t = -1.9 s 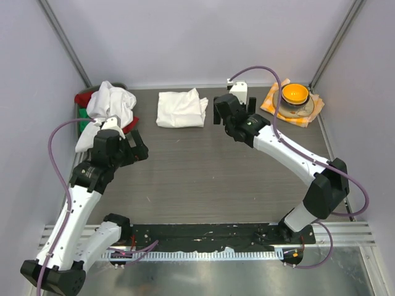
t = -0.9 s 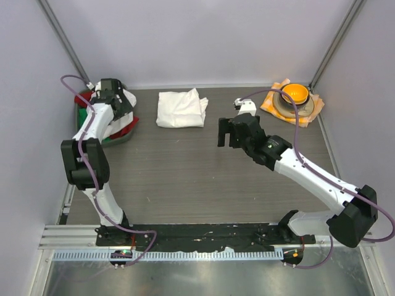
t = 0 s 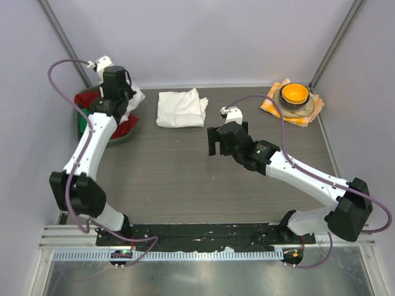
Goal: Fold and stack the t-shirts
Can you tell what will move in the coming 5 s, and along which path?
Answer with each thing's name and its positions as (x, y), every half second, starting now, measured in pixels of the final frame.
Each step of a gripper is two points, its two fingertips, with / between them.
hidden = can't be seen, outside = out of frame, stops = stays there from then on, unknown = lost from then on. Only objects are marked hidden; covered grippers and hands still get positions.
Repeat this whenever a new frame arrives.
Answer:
white t-shirt with blue neck label: (122, 104) (170, 137) (189, 151) (190, 151) (190, 151) (191, 151) (192, 139) (200, 138) (213, 140) (251, 127) (208, 161)
robot's left gripper: (126, 90)/(126, 90) (181, 158)/(202, 156) (172, 158)/(195, 156) (148, 172)/(169, 166) (152, 173)/(171, 167) (164, 165)/(164, 165) (154, 142)/(154, 142) (126, 120)/(126, 120) (152, 110)/(152, 110) (170, 114)/(170, 114) (136, 165)/(156, 157)
robot's right gripper: (211, 144)/(233, 140) (223, 132)/(248, 131) (217, 147)/(239, 144) (198, 183)/(217, 174) (198, 186)/(213, 179) (205, 183)/(208, 182) (223, 147)/(223, 147) (265, 112)/(265, 112) (280, 104)/(280, 104) (294, 90)/(294, 91) (194, 184)/(210, 166)

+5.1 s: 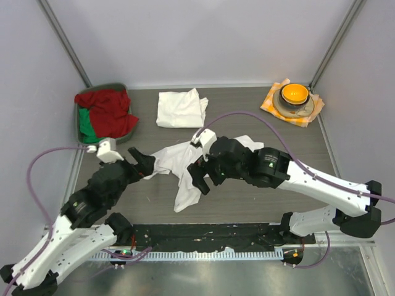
white t-shirt with blue neck label: (204, 164) (204, 164) (204, 164) (204, 164) (204, 164) (204, 164) (204, 164) (204, 163) (205, 163) (201, 159) (219, 142)
robot's left gripper: (135, 164)/(154, 156) (158, 162)/(177, 157) (191, 194)/(205, 194) (169, 207)/(181, 206) (170, 204)/(180, 204) (177, 207)/(177, 207) (175, 205)/(175, 205) (166, 202)/(166, 202) (160, 200)/(160, 200) (167, 180)/(167, 180) (140, 124)/(140, 124)
robot's right gripper: (194, 182)/(211, 163) (213, 134)/(235, 128) (238, 151)/(260, 151) (237, 158)/(258, 158) (235, 157)/(256, 157) (236, 158)/(257, 158) (249, 164)/(269, 169) (256, 169)/(273, 176) (264, 177)/(264, 177) (266, 147)/(266, 147) (297, 76)/(297, 76)

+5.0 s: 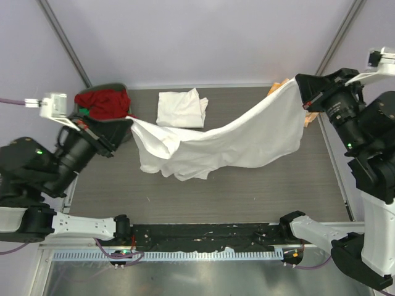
white t-shirt with blue neck label: (221, 141) (216, 150) (216, 160) (216, 171) (215, 176) (209, 158) (213, 126) (248, 130) (243, 173) (217, 158) (213, 137)
robot's left gripper: (136, 120)/(136, 120) (117, 106)/(117, 106) (84, 106)/(84, 106) (144, 113)/(144, 113) (184, 131)/(184, 131) (168, 97)/(168, 97) (185, 77)/(185, 77) (192, 103)/(192, 103) (184, 92)/(184, 92) (173, 99)/(173, 99) (167, 73)/(167, 73)
robot's right gripper: (299, 74)/(299, 74) (328, 72)/(329, 72) (370, 92)/(370, 92) (273, 85)/(273, 85) (260, 107)/(260, 107) (256, 103)/(256, 103) (258, 83)/(258, 83) (320, 71)/(320, 71) (274, 67)/(274, 67) (249, 90)/(249, 90) (247, 84)/(247, 84)

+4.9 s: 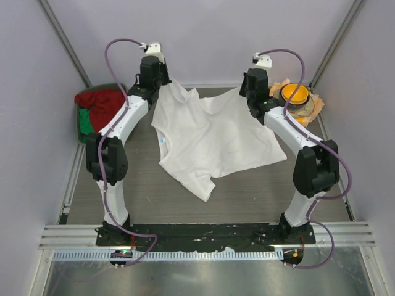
white t-shirt with blue neck label: (213, 137) (213, 136) (213, 136) (213, 136) (213, 136) (211, 136) (211, 131) (210, 134) (210, 134) (210, 133) (214, 128)
robot's left gripper: (167, 72)/(167, 72) (155, 77)/(174, 73) (165, 123)/(186, 117) (170, 185)/(190, 181) (168, 185)/(186, 180) (182, 175)/(182, 175) (169, 158)/(192, 154) (164, 187)/(186, 185) (170, 178)/(188, 175) (185, 176)/(189, 176) (193, 140)/(193, 139)
robot's right gripper: (247, 83)/(247, 83) (241, 82)/(260, 88) (235, 106)/(257, 109) (232, 146)/(254, 146) (231, 149)/(252, 148) stops

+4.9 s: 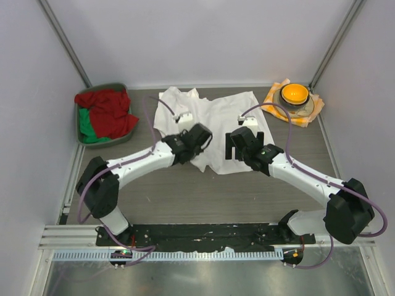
robot's left gripper: (193, 147)/(193, 147) (174, 142)/(194, 135) (178, 147)/(194, 141) (182, 130)/(186, 129) (179, 133)/(187, 129) (183, 127)/(189, 124) (184, 128)/(188, 126) (185, 127)/(189, 124) (185, 126)/(189, 124) stops

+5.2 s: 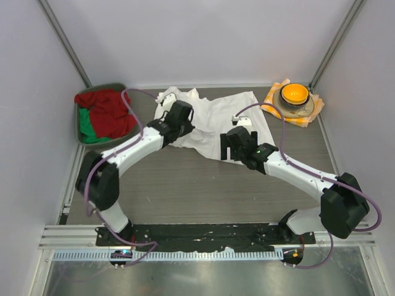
white t-shirt with blue neck label: (216, 123) (213, 129) (209, 136) (209, 137) (209, 138) (208, 139) (207, 143) (201, 153) stops
robot's left gripper: (190, 127)/(190, 127) (184, 190)/(184, 190) (190, 219)/(195, 219) (174, 176)/(192, 171) (171, 154)/(186, 149) (175, 159)/(188, 154) (167, 170)/(178, 163) (148, 185)/(161, 175) (153, 192)/(170, 182) (154, 214)/(172, 206) (156, 220)/(169, 216)
robot's right gripper: (224, 152)/(245, 150) (229, 155)/(250, 153) (237, 151)/(260, 151) (237, 147)/(259, 149) (225, 141)/(246, 142) (225, 145)/(245, 145) (238, 142)/(257, 147) (238, 156)/(256, 163) (252, 157)/(271, 165) (253, 164)/(272, 172) (252, 164)/(271, 173)

